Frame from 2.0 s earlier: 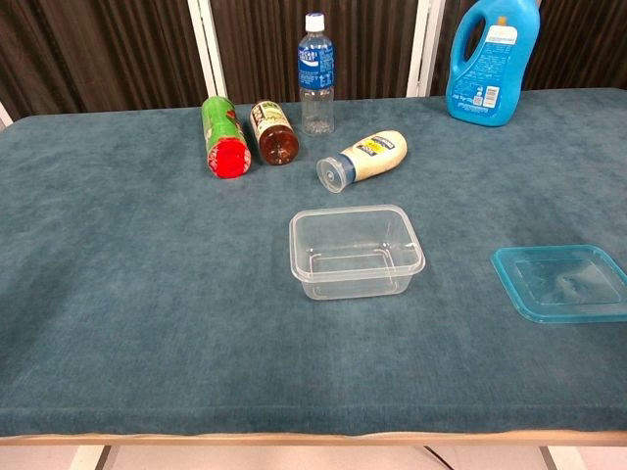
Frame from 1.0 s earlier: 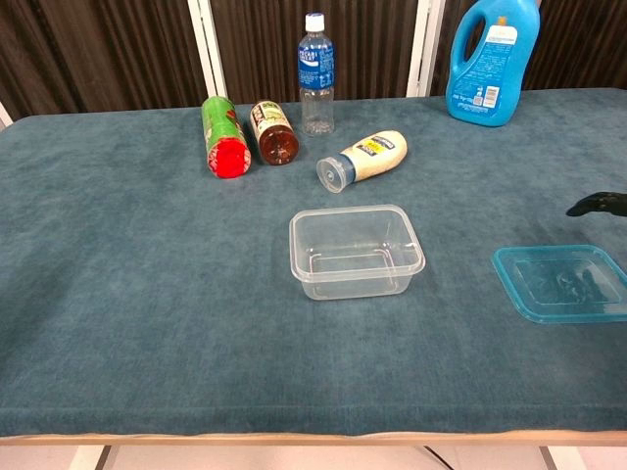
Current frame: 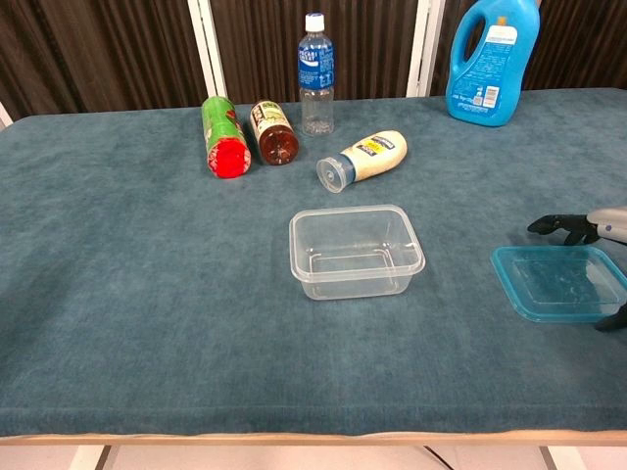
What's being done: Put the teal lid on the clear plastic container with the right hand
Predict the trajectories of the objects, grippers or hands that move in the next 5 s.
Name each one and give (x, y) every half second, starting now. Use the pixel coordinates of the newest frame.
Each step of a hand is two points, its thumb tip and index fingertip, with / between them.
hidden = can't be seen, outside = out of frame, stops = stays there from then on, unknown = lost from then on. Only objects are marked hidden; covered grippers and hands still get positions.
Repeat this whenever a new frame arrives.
teal plastic lid: (565, 283) (547, 232) (467, 211) (378, 223) (354, 229) (350, 240) stops
right robot hand: (596, 327)/(528, 229) (575, 282)/(522, 196) (493, 260)/(449, 182) (401, 270)/(362, 194) (373, 274)/(339, 198) (369, 281)/(333, 199) (379, 281)/(337, 177) (386, 285)/(339, 179) (425, 324)/(351, 218) (436, 345)/(355, 239) (433, 346)/(354, 238)

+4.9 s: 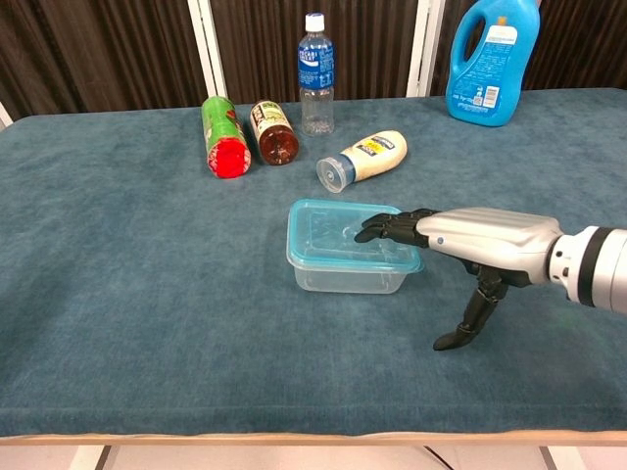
right robot hand: (434, 348)/(355, 240) (413, 318)/(343, 224) (365, 265)/(318, 219) (328, 256)/(304, 270) (316, 256)/(291, 267) (319, 263)/(293, 273) (316, 247)/(285, 254) (309, 232)/(279, 237) (301, 222)/(275, 226) (297, 220)/(271, 222) (302, 226)/(275, 227)

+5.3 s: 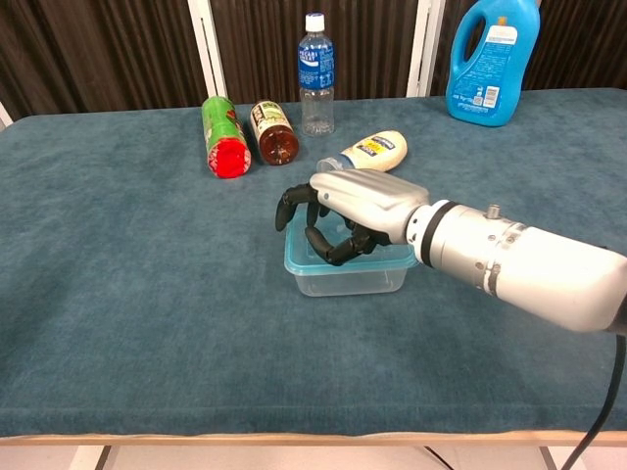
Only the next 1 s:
right robot hand: (308, 229)/(279, 230) (319, 201)/(285, 201) (393, 227)/(349, 228)

